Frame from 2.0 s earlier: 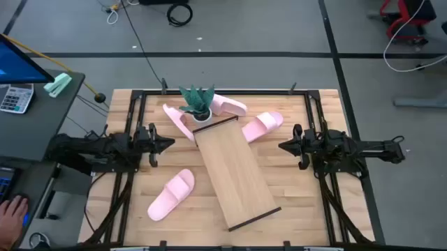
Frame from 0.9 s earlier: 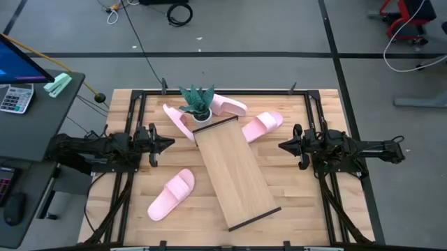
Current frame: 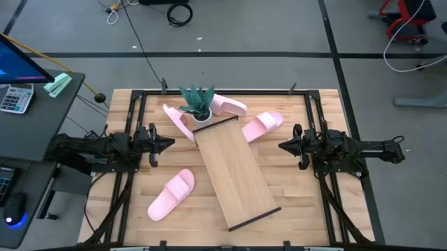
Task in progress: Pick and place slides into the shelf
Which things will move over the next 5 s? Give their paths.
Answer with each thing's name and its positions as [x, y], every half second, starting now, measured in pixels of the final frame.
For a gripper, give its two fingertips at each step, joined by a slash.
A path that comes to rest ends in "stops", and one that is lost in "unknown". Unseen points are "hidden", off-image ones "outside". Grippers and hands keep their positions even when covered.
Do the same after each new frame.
robot's left gripper: [175, 140]/[175, 142] [175, 140]/[175, 141] [175, 140]/[175, 141] [175, 140]/[175, 141] [175, 141]/[175, 142] [174, 139]/[175, 140] [169, 131]/[169, 132] [149, 107]/[149, 108] [150, 86]/[151, 88] [153, 96]/[154, 99] [156, 105]/[158, 108]
robot's right gripper: [278, 146]/[278, 145] [278, 146]/[278, 145] [278, 146]/[278, 145] [278, 146]/[278, 145] [279, 145]/[279, 144] [283, 127]/[283, 126] [290, 116]/[290, 116] [305, 95]/[305, 93] [298, 73]/[299, 68] [288, 74]/[290, 70] [283, 76]/[286, 73]

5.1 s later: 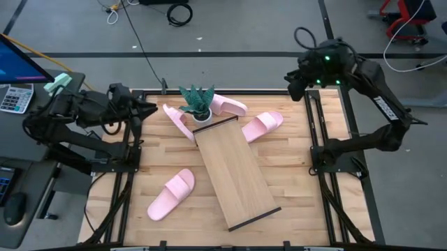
pink slide sandal: [259, 128] [259, 128] [259, 128] [259, 128] [259, 128] [259, 128] [259, 128] [259, 128] [257, 125] [255, 122] [257, 110]
robot's left gripper: [157, 106]/[159, 109] [162, 109]/[164, 114] [165, 106]/[168, 111] [166, 106]/[169, 111] [165, 104]/[168, 109] [165, 103]/[168, 108] [165, 103]/[168, 108] [165, 103]/[168, 108] [165, 103]/[168, 107] [165, 102]/[168, 107] [163, 97]/[166, 101]
robot's right gripper: [284, 78]/[287, 75] [285, 83]/[288, 82] [280, 91]/[283, 89] [284, 107]/[288, 106] [279, 121]/[287, 121] [275, 115]/[284, 117] [275, 115]/[285, 117] [272, 117]/[281, 119] [268, 116]/[272, 117] [269, 120]/[269, 120] [278, 98]/[279, 98]

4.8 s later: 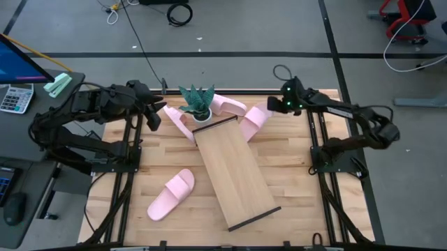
pink slide sandal: [254, 121] [263, 95] [259, 86] [247, 102] [235, 125] [228, 134] stops
robot's left gripper: [163, 98]/[166, 103] [162, 95]/[165, 99] [161, 94]/[165, 98] [161, 94]/[165, 98] [161, 94]/[165, 98] [161, 94]/[165, 98] [161, 94]/[165, 98] [161, 94]/[165, 98] [161, 94]/[165, 98] [162, 95]/[165, 99] [174, 123]/[176, 127]
robot's right gripper: [271, 107]/[272, 107] [291, 87]/[291, 87] [290, 82]/[290, 82] [276, 105]/[276, 105] [264, 129]/[264, 129] [257, 130]/[257, 130] [259, 125]/[259, 126] [257, 126]/[260, 128] [257, 126]/[261, 129] [257, 127]/[264, 131] [274, 120]/[280, 122]

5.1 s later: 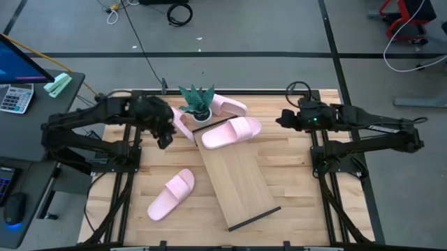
pink slide sandal: [171, 195] [171, 195] [171, 195] [171, 195] [171, 195] [172, 196] [173, 196] [175, 196] [183, 197] [181, 207] [161, 218]
robot's left gripper: [175, 129]/[176, 133] [168, 162]/[169, 164] [156, 182]/[160, 183] [151, 190]/[156, 194] [149, 203]/[159, 208] [145, 209]/[155, 212] [151, 209]/[162, 213] [156, 210]/[163, 212] [164, 209]/[165, 210] [150, 218]/[151, 219] [132, 226]/[133, 227]
robot's right gripper: [276, 120]/[282, 122] [278, 132]/[284, 129] [282, 142]/[288, 137] [283, 143]/[288, 138] [283, 144]/[288, 139] [282, 144]/[287, 139] [282, 144]/[287, 140] [282, 142]/[287, 138] [281, 139]/[287, 136] stops

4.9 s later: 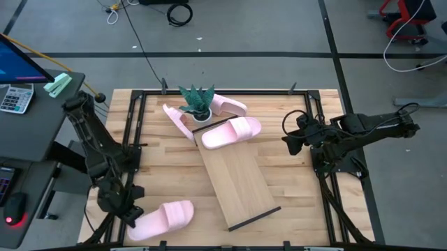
pink slide sandal: [161, 220] [161, 209] [169, 176] [193, 160] [214, 155] [230, 152] [239, 149] [244, 148] [243, 149] stops
robot's left gripper: [132, 227]/[133, 227] [132, 220]/[132, 221] [138, 182]/[138, 183] [164, 165]/[165, 166] [188, 163]/[189, 165] [206, 159]/[207, 160] [212, 161]/[213, 162] [217, 155]/[218, 156] stops
robot's right gripper: [282, 138]/[287, 134] [282, 138]/[287, 134] [282, 138]/[287, 134] [282, 138]/[287, 134] [276, 145]/[279, 140] [275, 148]/[275, 147] stops

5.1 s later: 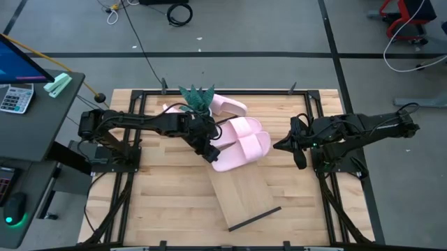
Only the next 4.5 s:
robot's left gripper: [215, 158]/[216, 159] [215, 158]/[216, 159] [213, 154]/[215, 155] [214, 152]/[215, 154] [214, 151]/[215, 153] [212, 151]/[216, 153] [211, 150]/[216, 154] [204, 151]/[209, 155] [179, 127]/[186, 129] [167, 116]/[174, 119]

